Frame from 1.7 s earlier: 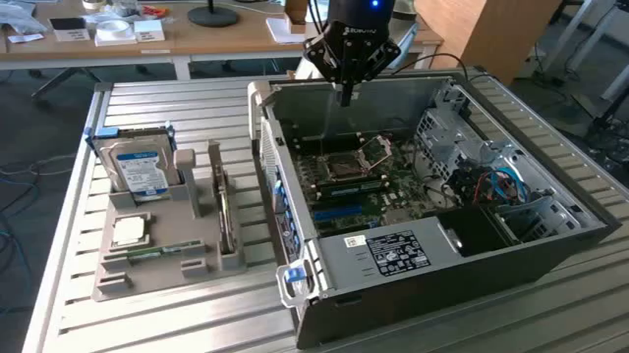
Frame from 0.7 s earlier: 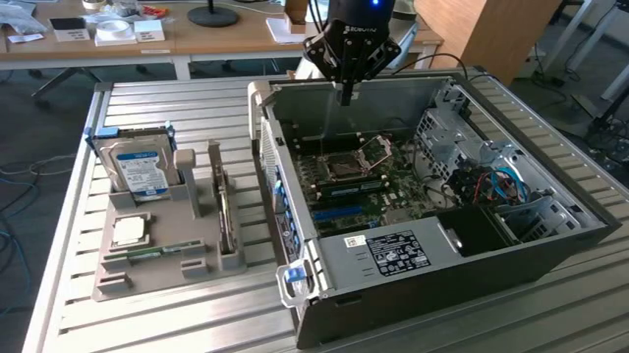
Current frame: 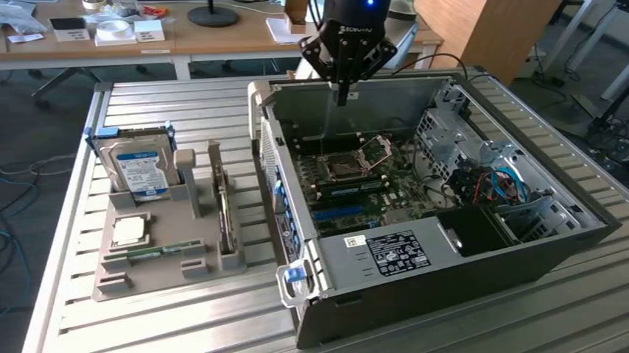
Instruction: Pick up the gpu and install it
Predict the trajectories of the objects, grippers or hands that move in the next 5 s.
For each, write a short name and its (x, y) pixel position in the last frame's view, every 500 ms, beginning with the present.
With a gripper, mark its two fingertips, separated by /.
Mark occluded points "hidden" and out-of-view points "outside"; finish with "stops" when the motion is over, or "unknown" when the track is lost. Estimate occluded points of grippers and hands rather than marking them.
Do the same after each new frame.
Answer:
gripper: (340, 103)/(339, 103) (334, 104)/(334, 104) (328, 105)/(327, 105) (319, 106)/(319, 106) (307, 107)/(307, 107) (296, 108)/(295, 108) (286, 109)/(285, 110) (278, 110)/(278, 110) (272, 111)/(271, 111) (265, 112)/(265, 112) (259, 112)/(258, 112)

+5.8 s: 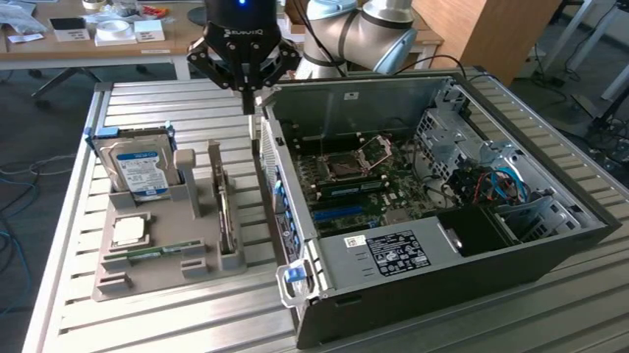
gripper: (250, 113)/(249, 113) (245, 114)/(244, 114) (238, 114)/(237, 114) (230, 115)/(230, 115) (221, 116)/(221, 116) (212, 117)/(212, 117) (206, 118)/(206, 118) (206, 118)/(206, 118) (207, 122)/(206, 122) (207, 126)/(207, 126) (208, 130)/(207, 130)

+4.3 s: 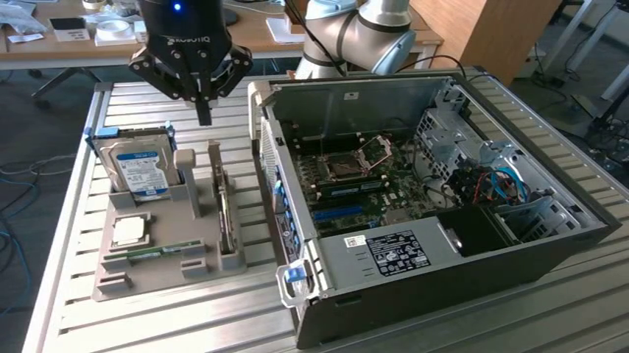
gripper: (207, 124)/(207, 124) (208, 128)/(207, 128) (208, 133)/(208, 133) (209, 136)/(208, 136) (208, 139)/(208, 139) (207, 140)/(206, 140) stops

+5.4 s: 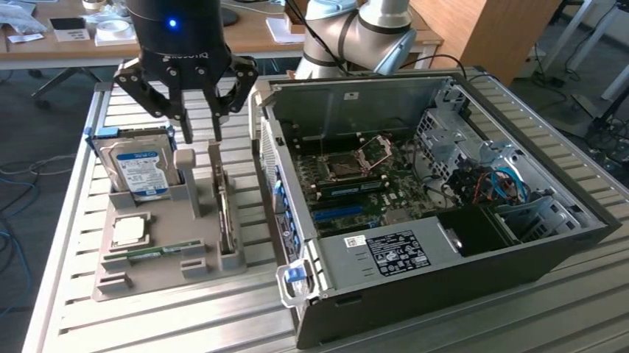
gripper: (216, 141)/(195, 143) (221, 140)/(189, 142) (221, 140)/(189, 142) (222, 140)/(190, 143) (222, 144)/(190, 147) (223, 149)/(192, 152) (223, 152)/(192, 155) stops

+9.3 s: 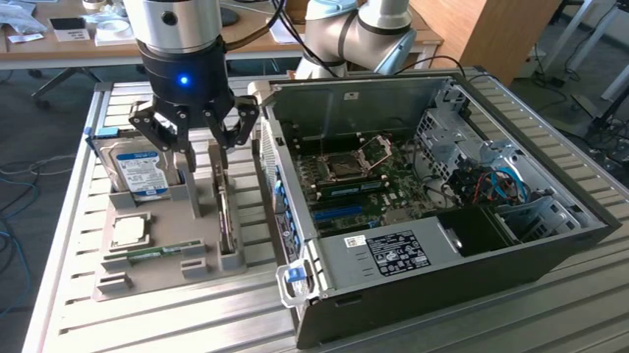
gripper: (225, 168)/(196, 170) (225, 168)/(196, 171) (226, 170)/(197, 173) (226, 170)/(197, 173) (226, 170)/(197, 173) (226, 172)/(197, 175) (226, 175)/(198, 178) (227, 177)/(199, 180) stops

